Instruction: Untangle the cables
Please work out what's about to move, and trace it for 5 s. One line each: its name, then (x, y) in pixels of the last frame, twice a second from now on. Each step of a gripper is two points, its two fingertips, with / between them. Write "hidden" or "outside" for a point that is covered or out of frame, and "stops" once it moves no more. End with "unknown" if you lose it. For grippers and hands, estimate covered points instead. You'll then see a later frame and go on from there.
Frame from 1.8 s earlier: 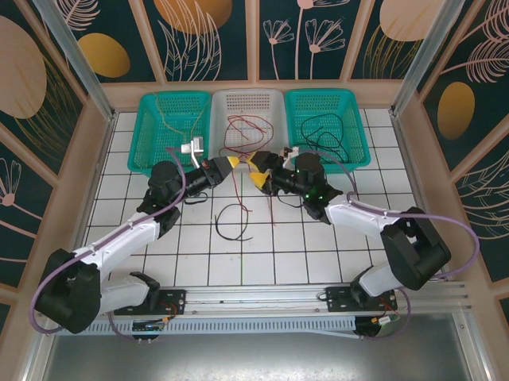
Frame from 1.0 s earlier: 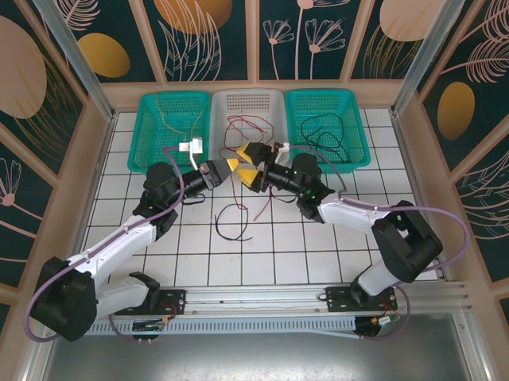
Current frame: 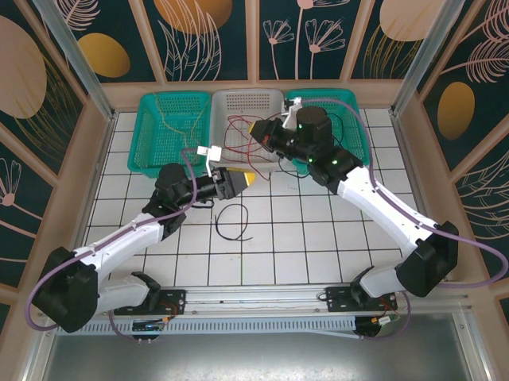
red cable: (259, 145) (261, 138) (262, 131) (261, 128) (261, 127) (260, 126) (254, 126) (254, 129) (249, 123) (239, 131) (231, 133)
robot's left gripper: (249, 171)/(254, 174) (247, 156)/(255, 161) (257, 150)/(259, 150) (242, 155)/(256, 159) (249, 144)/(260, 149) (254, 147)/(254, 147) (244, 160)/(244, 160) (222, 172)/(238, 179) (204, 178)/(225, 181) (203, 185)/(225, 184) (198, 189)/(219, 186)
robot's right gripper: (249, 129)/(249, 129) (250, 122)/(250, 122) (250, 116)/(250, 116) (248, 111)/(248, 111) (247, 107)/(247, 107) (247, 107)/(247, 107) (235, 111)/(235, 111) (240, 112)/(240, 112) (239, 96)/(239, 96) (232, 106)/(244, 108) (249, 138)/(262, 139)

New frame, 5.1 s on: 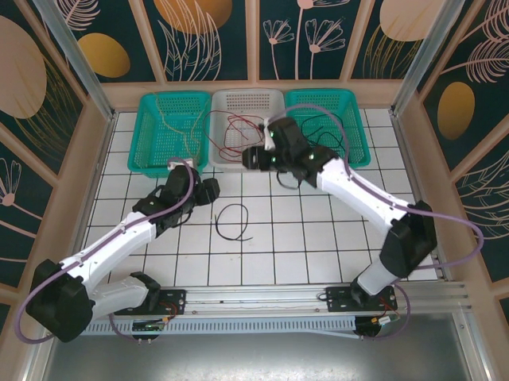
black cable: (232, 223) (232, 223) (232, 224) (239, 212) (248, 198) (257, 183) (272, 158) (268, 153) (254, 163) (247, 160) (243, 147)
robot's left gripper: (194, 188)/(213, 184) (178, 160)/(197, 150) (187, 140)/(206, 129) (199, 129)/(217, 120) (207, 126)/(223, 118) (227, 122)/(242, 115) (210, 96)/(230, 87) (252, 150)/(265, 140) (259, 141)/(266, 127) (268, 127)/(268, 127) (257, 105)/(257, 105)
robot's right gripper: (245, 158)/(258, 157) (241, 212)/(254, 210) (244, 214)/(248, 213) (267, 217)/(267, 217) (267, 196)/(267, 196) (277, 172)/(278, 172) (306, 144)/(306, 144) (291, 142)/(291, 142) (272, 150)/(272, 150) (269, 156)/(274, 156) (270, 147)/(287, 147)

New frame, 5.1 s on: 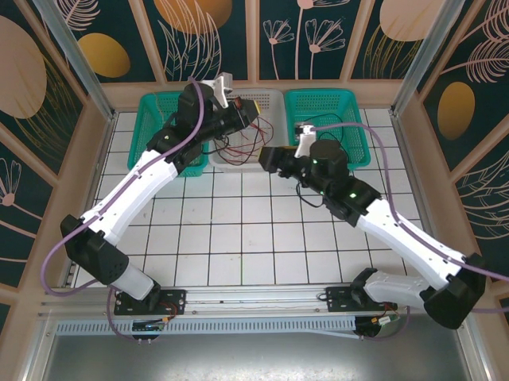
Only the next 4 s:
black cable: (242, 144) (239, 145) (244, 151) (245, 161) (285, 146) (316, 137) (318, 141) stops
robot's left gripper: (257, 107)/(257, 107) (251, 108)/(251, 108) (243, 117)/(243, 117) (250, 148)/(251, 148) (220, 135)/(249, 136) (170, 143)/(200, 134) (126, 183)/(154, 170) (122, 187)/(149, 175) (128, 180)/(156, 172)
robot's right gripper: (261, 149)/(278, 149) (247, 152)/(259, 153) (261, 158)/(261, 158) (267, 166)/(267, 166) (291, 145)/(292, 145) (331, 128)/(342, 136) (358, 133)/(382, 148) (349, 186)/(375, 195) (345, 171)/(371, 176)

